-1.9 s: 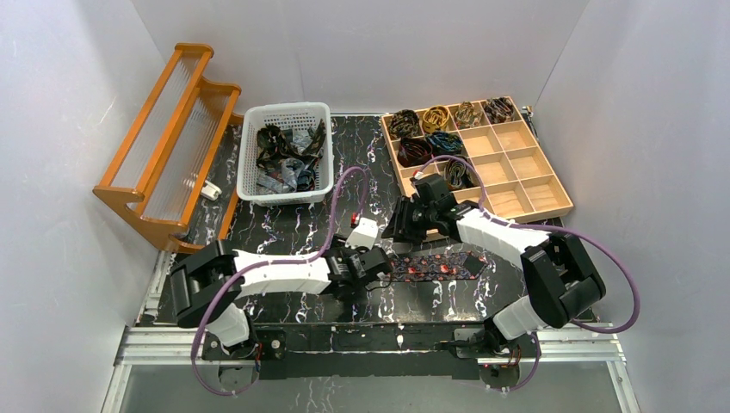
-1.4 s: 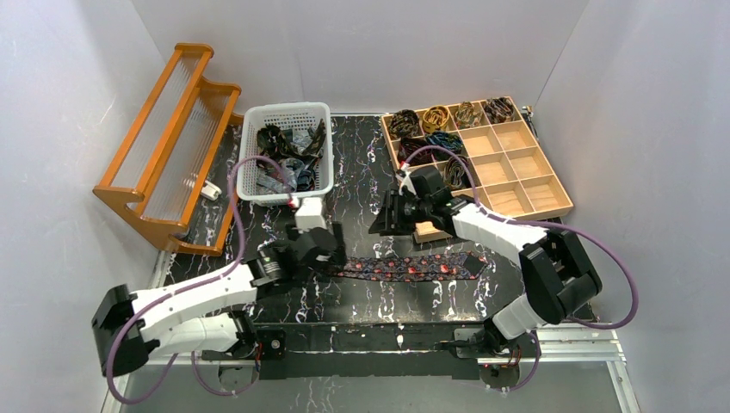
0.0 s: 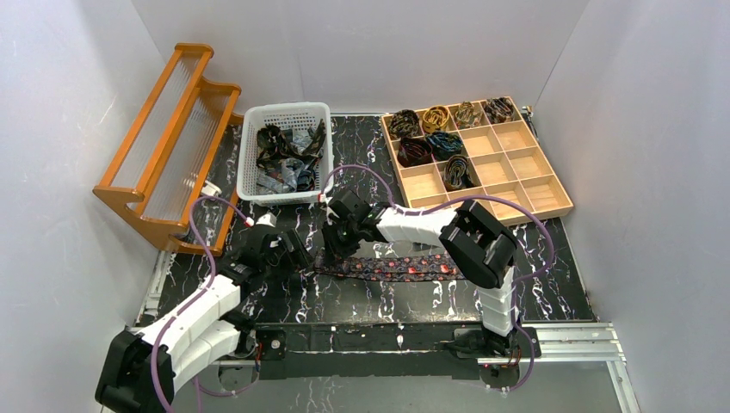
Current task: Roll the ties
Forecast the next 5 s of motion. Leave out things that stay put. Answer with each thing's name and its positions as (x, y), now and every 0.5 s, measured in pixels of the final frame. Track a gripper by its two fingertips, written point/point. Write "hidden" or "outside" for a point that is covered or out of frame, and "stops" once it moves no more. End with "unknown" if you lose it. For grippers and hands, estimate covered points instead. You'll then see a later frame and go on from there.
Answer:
dark red floral tie: (404, 268) (403, 268) (401, 268) (401, 268) (401, 268) (401, 268) (397, 265) (390, 262) (382, 260) (379, 261) (383, 269)
robot's left gripper: (292, 270)/(313, 259) (296, 270)/(317, 259) (298, 269)/(319, 259) (302, 267)/(322, 258) (313, 263)/(329, 255) (321, 264)/(330, 259) (321, 267)/(323, 266) (308, 263)/(310, 262) (301, 263)/(303, 262) (296, 263)/(299, 262) (304, 267)/(306, 266)
robot's right gripper: (326, 263)/(330, 261) (327, 245)/(341, 242) (341, 257)/(356, 258) (347, 266)/(352, 267) (347, 267)/(352, 267) (347, 267)/(351, 268) (342, 266)/(350, 267) (342, 262)/(350, 262) (329, 263)/(336, 263) (344, 258)/(353, 257) (359, 270)/(367, 269)

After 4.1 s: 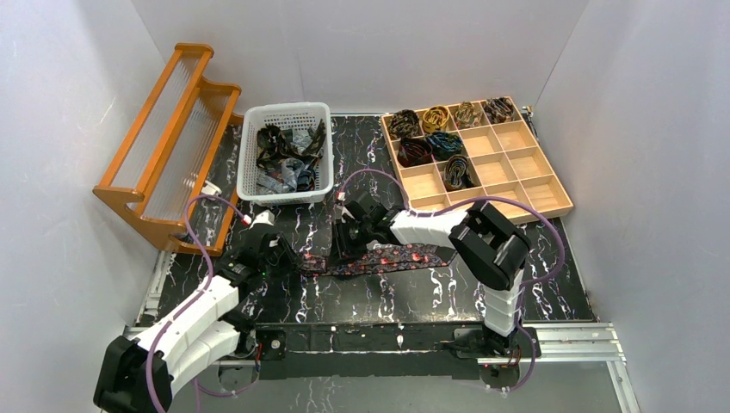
robot's left gripper: (299, 263)/(302, 262) (297, 263)/(299, 262) (308, 272)/(310, 271) (307, 275)/(309, 274) (305, 275)/(307, 274) (304, 275)/(307, 274) (308, 268)/(311, 268) (309, 265)/(312, 264) (312, 264)/(315, 264) (328, 262)/(334, 262) (344, 264)/(363, 264)
robot's right gripper: (328, 263)/(336, 263) (349, 260)/(358, 259) (362, 272)/(370, 271) (353, 270)/(366, 269) (331, 280)/(341, 280) (327, 276)/(334, 276) (328, 278)/(332, 278) (338, 263)/(351, 264) (376, 251)/(392, 255) (386, 240)/(404, 246) (387, 242)/(407, 248)

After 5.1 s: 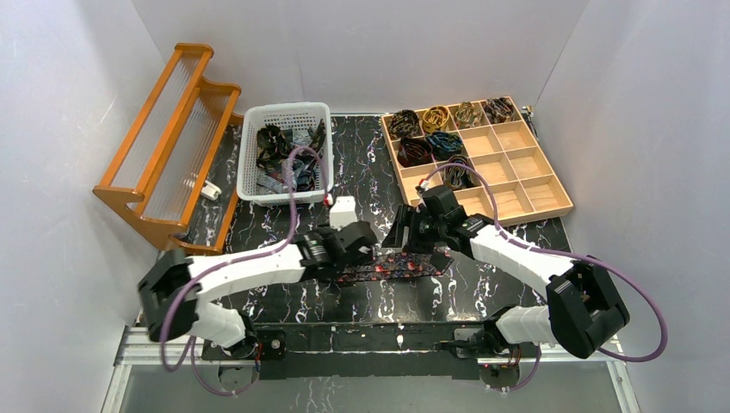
robot's left gripper: (345, 252)/(367, 250) (294, 261)/(316, 251) (286, 267)/(310, 252) (284, 268)/(309, 253) (283, 269)/(308, 254) (284, 271)/(309, 256) (284, 271)/(309, 255) (288, 268)/(312, 253) (294, 273)/(316, 258) (300, 276)/(320, 263) (307, 280)/(325, 268)
robot's right gripper: (382, 243)/(403, 249) (348, 247)/(366, 233) (340, 280)/(343, 249) (335, 285)/(335, 260) (329, 282)/(331, 269) (328, 293)/(330, 267) (325, 291)/(327, 264) (329, 259)/(348, 237) (344, 274)/(357, 274) (343, 272)/(351, 272) (347, 273)/(350, 274)

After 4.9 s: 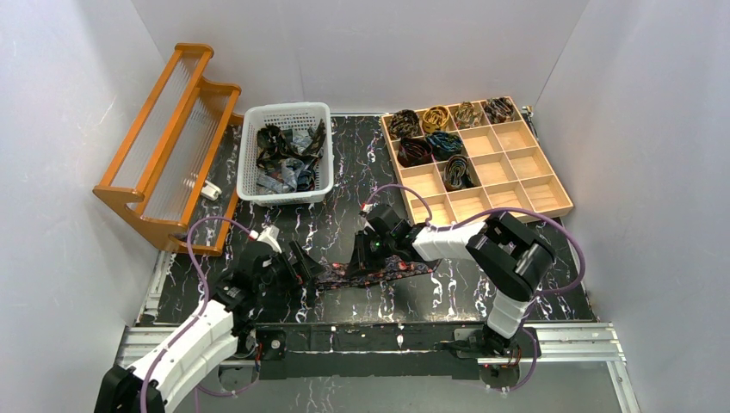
dark red floral tie: (375, 270) (376, 270) (376, 270) (375, 270) (369, 268) (359, 267) stops
robot's left gripper: (306, 281)/(324, 269) (315, 278)/(327, 270) (319, 277)/(327, 271) (322, 273)/(323, 272) (313, 265)/(314, 264) (303, 262)/(305, 262) (304, 263)/(306, 263) (319, 261)/(325, 262) (341, 264)/(357, 266) (339, 249)/(363, 246) (295, 264)/(319, 255)
robot's right gripper: (347, 273)/(350, 274) (347, 273)/(350, 274) (348, 274)/(350, 274) (346, 272)/(351, 273) (347, 258)/(355, 257) (360, 255)/(370, 254) (374, 242)/(384, 243) (387, 241)/(400, 244) (386, 243)/(400, 246) (369, 240)/(385, 244) (341, 265)/(355, 247)

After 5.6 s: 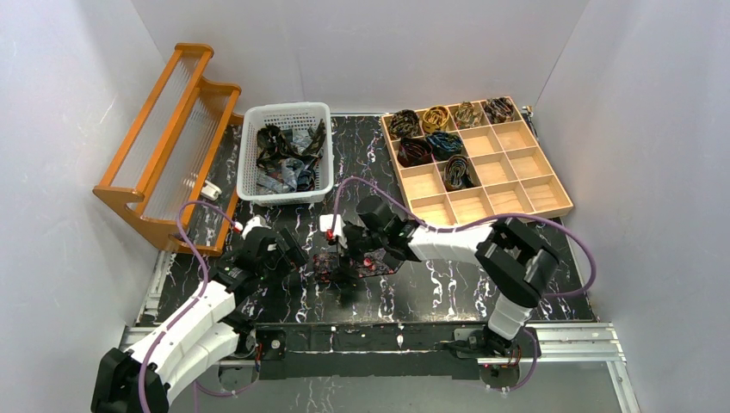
robot's left gripper: (284, 274)/(308, 257) (284, 275)/(308, 259) (285, 276)/(310, 259) (287, 277)/(311, 261) (287, 277)/(311, 261) (287, 277)/(311, 261) (287, 273)/(310, 257) (293, 271)/(315, 256) (300, 277)/(320, 263) (315, 278)/(329, 267) (321, 278)/(331, 269)
robot's right gripper: (329, 276)/(329, 245) (330, 285)/(329, 262) (327, 285)/(329, 268) (327, 295)/(329, 264) (325, 290)/(326, 266) (326, 288)/(330, 256) (336, 261)/(358, 249) (347, 268)/(360, 268) stops

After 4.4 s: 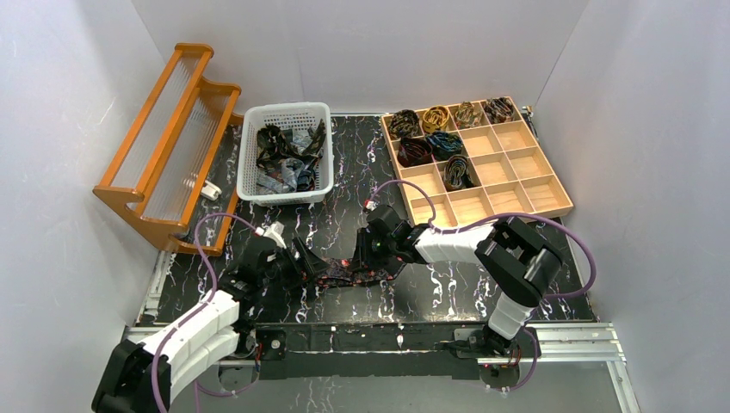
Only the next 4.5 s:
dark red floral tie: (357, 272) (357, 272) (357, 271) (355, 269) (350, 269) (345, 270) (341, 270) (339, 267) (344, 268) (352, 271)
robot's left gripper: (313, 277)/(328, 266) (320, 278)/(331, 269) (323, 275)/(326, 273) (318, 273)/(322, 270) (314, 271)/(317, 269) (308, 265)/(312, 263) (303, 264)/(308, 263) (300, 260)/(305, 260) (312, 261)/(318, 261) (331, 262)/(351, 263)
robot's right gripper: (350, 268)/(356, 268) (351, 268)/(355, 269) (350, 268)/(355, 268) (352, 261)/(365, 259) (361, 265)/(370, 263) (356, 271)/(367, 271) (359, 254)/(375, 253) (370, 240)/(387, 241) (374, 245)/(392, 246) (386, 244)/(406, 247)

